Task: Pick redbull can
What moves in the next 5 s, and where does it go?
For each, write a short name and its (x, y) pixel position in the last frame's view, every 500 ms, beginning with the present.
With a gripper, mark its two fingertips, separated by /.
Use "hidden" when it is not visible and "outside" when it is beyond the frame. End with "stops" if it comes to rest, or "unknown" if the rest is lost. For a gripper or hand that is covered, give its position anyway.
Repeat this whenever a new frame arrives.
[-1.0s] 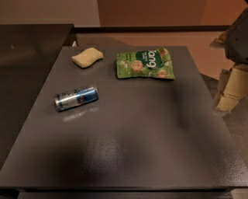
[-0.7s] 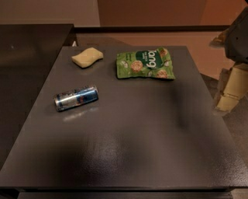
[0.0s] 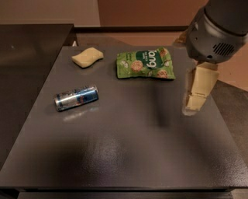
blue and silver Red Bull can: (76, 98) (76, 98) (76, 98) (76, 98) (76, 98) (76, 98) (76, 98) (77, 99) (77, 99) (78, 98) (74, 89)
robot gripper: (189, 113)/(174, 45) (160, 116)/(142, 50) (133, 120)/(114, 57) (114, 124)/(96, 63) (98, 125)/(79, 67) (88, 127)/(70, 72) (82, 128)/(65, 76) (83, 120)/(70, 82) (84, 112)/(76, 89) (82, 107)/(76, 91) (79, 97)/(74, 84)

